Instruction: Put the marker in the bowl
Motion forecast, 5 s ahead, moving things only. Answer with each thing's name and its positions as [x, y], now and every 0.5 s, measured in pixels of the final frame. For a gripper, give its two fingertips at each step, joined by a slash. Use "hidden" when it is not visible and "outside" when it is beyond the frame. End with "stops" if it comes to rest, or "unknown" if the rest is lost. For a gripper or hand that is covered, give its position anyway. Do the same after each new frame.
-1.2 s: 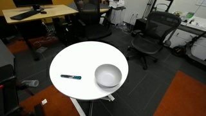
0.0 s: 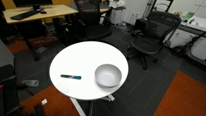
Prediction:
gripper: outside/[3, 28] [18, 52]/[28, 38] [32, 59]/[40, 46] [42, 67]/[49, 54] [50, 71]/[56, 59] [56, 75]/[61, 63] [63, 78]/[68, 67] [68, 80]/[72, 69] [70, 81]/[74, 71] [72, 79]/[73, 75] [73, 78]/[74, 76]

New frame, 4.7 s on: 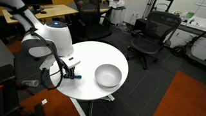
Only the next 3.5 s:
teal and black marker: [71, 77] [71, 72] [77, 65] [89, 58] [100, 60] [107, 65] [108, 73] [108, 78]
gripper: [72, 79]/[73, 76] [73, 75]/[74, 73] [75, 68]/[76, 65] [91, 59]/[92, 57] [103, 62]/[103, 60] [109, 67]/[109, 65] [111, 70]/[111, 64] [113, 70]/[112, 60]

